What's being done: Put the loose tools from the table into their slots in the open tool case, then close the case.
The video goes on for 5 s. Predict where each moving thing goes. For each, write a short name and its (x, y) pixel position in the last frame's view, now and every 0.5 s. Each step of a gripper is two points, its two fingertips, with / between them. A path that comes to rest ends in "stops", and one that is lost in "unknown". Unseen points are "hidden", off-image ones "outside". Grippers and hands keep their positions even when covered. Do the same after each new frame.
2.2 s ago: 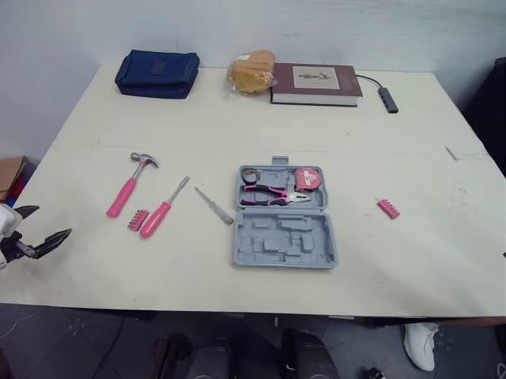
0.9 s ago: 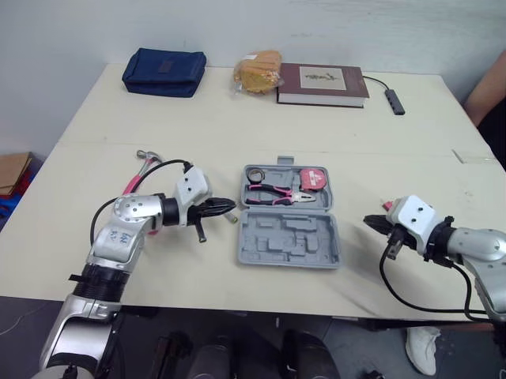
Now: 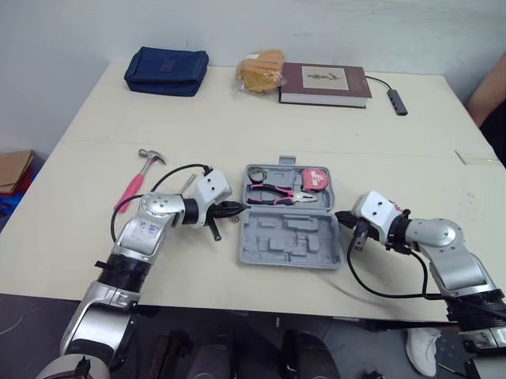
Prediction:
grey plastic tool case: (289, 217) (296, 228) (302, 246) (303, 247) stops
clear tester screwdriver: (220, 205) (220, 205) (220, 205) (220, 205) (220, 205) (220, 205) (220, 205) (220, 205) (220, 205) (220, 205) (213, 197)
left gripper: (249, 206)/(249, 208) (254, 215)/(254, 218) (260, 228)/(259, 231) (181, 223)/(192, 232) (103, 219)/(125, 233) (53, 214)/(85, 232) (121, 208)/(152, 222) (188, 202)/(219, 212) (210, 211)/(233, 215) (218, 211)/(236, 212) (206, 208)/(212, 209)
right gripper: (335, 213)/(335, 216) (339, 224)/(339, 226) (345, 242)/(345, 244) (402, 249)/(390, 263) (460, 256)/(436, 281) (495, 258)/(463, 292) (440, 236)/(415, 274) (386, 214)/(366, 255) (370, 210)/(352, 251) (361, 211)/(346, 256) (357, 214)/(344, 258)

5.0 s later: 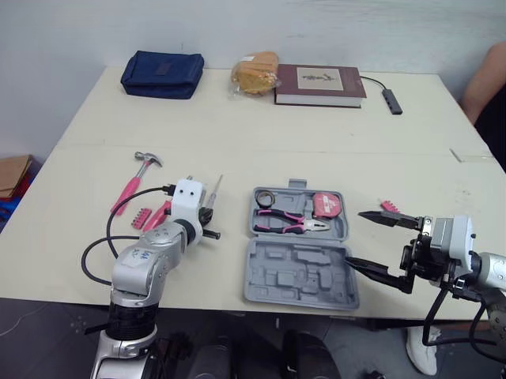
clear tester screwdriver: (213, 197) (255, 173) (291, 241) (293, 246) (293, 247) (291, 244) (290, 242) (291, 242) (291, 242) (290, 243) (287, 243)
left gripper: (206, 208)/(212, 209) (235, 181)/(238, 189) (276, 235)/(275, 243) (277, 240)/(276, 248) (275, 239)/(273, 251) (272, 232)/(268, 252) (273, 228)/(269, 251) (297, 233)/(296, 239) (297, 237)/(296, 240) (293, 239)/(292, 242) (255, 238)/(259, 243)
right gripper: (357, 214)/(344, 258) (391, 218)/(370, 261) (395, 248)/(374, 294) (394, 251)/(372, 296) (392, 252)/(370, 297) (389, 252)/(368, 297) (386, 253)/(366, 297) (385, 256)/(365, 300) (386, 259)/(365, 302) (387, 259)/(366, 301) (404, 261)/(381, 302)

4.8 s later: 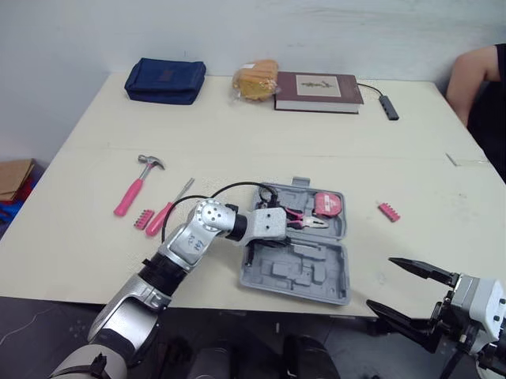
pink-handled claw hammer: (138, 181) (134, 183) (131, 185) (128, 186) (131, 185) (133, 183) (136, 182) (156, 179) (239, 185) (292, 258) (300, 259)
pink bit holder: (144, 217) (141, 219) (138, 221) (135, 223) (138, 222) (140, 220) (142, 219) (142, 219) (142, 219) hidden (142, 219)
left gripper: (291, 240)/(290, 243) (200, 235)/(212, 242) (109, 231)/(134, 241) (18, 226)/(56, 239) (55, 213)/(89, 224) (91, 199)/(121, 209) (123, 189)/(145, 196) (148, 186)/(154, 193) (221, 184)/(225, 199) (271, 246)/(269, 262) (284, 247)/(282, 262)
right gripper: (388, 259)/(366, 301) (427, 263)/(403, 303) (467, 268)/(440, 306) (504, 272)/(478, 308) (454, 246)/(426, 287) (402, 220)/(375, 265) (360, 201)/(335, 250) (366, 211)/(343, 259) (389, 221)/(368, 271) (403, 258)/(383, 307) (400, 268)/(377, 315)

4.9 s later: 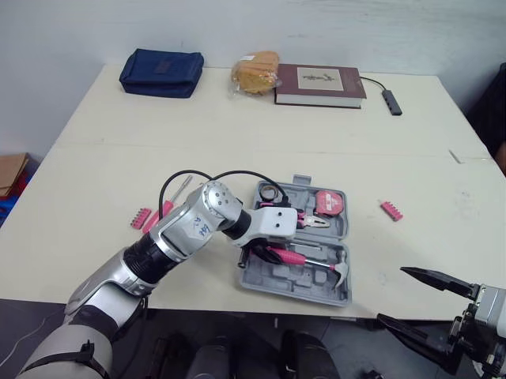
left gripper: (285, 248)/(282, 263) (283, 245)/(281, 260) (283, 239)/(279, 265) (299, 248)/(297, 257) (304, 255)/(303, 258) (304, 259)/(303, 262) (304, 262)/(303, 265) (247, 222)/(245, 236) (105, 203)/(125, 227) (77, 203)/(102, 227) (95, 209)/(122, 228)
right gripper: (400, 268)/(376, 315) (401, 268)/(377, 316) (398, 271)/(375, 317) (400, 273)/(376, 319) (401, 274)/(377, 319) (403, 275)/(379, 319) (405, 276)/(380, 319) (447, 264)/(420, 308) (496, 262)/(470, 300) (485, 254)/(450, 290) (421, 232)/(390, 273)

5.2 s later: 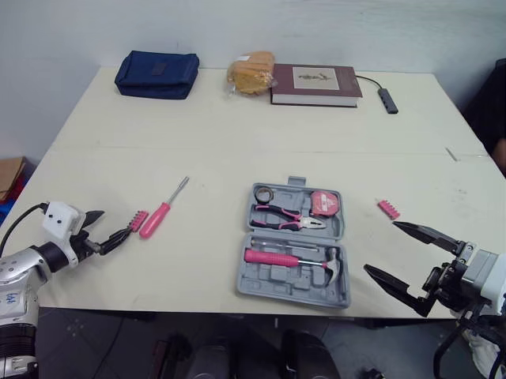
pink bit holder: (139, 220) (139, 220) (139, 220) (183, 238) (226, 256) (254, 268) (259, 270) (260, 267) (259, 267) stops
left gripper: (104, 212)/(131, 229) (121, 212)/(144, 228) (138, 214)/(146, 221) (183, 230)/(188, 241) (228, 247)/(230, 262) (256, 259)/(257, 275) (262, 262)/(262, 277) (266, 251)/(264, 271) (264, 246)/(261, 263) (257, 261)/(256, 265) (199, 218)/(206, 235)
right gripper: (392, 223)/(364, 266) (375, 209)/(345, 254) (368, 209)/(341, 253) (369, 232)/(345, 278) (370, 255)/(349, 304) (370, 266)/(350, 317) (369, 260)/(346, 310) (366, 257)/(342, 306) (363, 256)/(341, 305) (363, 256)/(340, 304) (421, 263)/(388, 302)

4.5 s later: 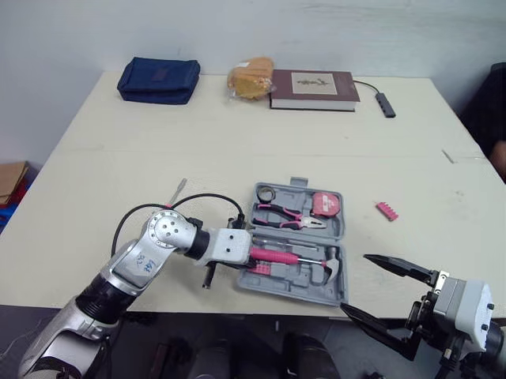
pink bit holder: (388, 209) (384, 209) (381, 209) (380, 208) (379, 208) (379, 208) (379, 208) (377, 209) (359, 222) (304, 263) (300, 276)
left gripper: (257, 261)/(256, 265) (199, 218)/(206, 235) (163, 191)/(177, 217) (163, 188)/(180, 216) (178, 184)/(196, 216) (244, 180)/(252, 224) (251, 185)/(257, 230) (252, 190)/(256, 235) (251, 205)/(247, 252) (248, 227)/(240, 273) (247, 226)/(240, 274)
right gripper: (363, 256)/(340, 304) (421, 263)/(388, 302) (464, 260)/(423, 289) (482, 241)/(438, 261) (480, 221)/(438, 233) (408, 200)/(382, 213) (389, 203)/(370, 217) (384, 206)/(375, 214) (365, 217)/(359, 229) (311, 255)/(306, 271) (306, 268)/(301, 283)

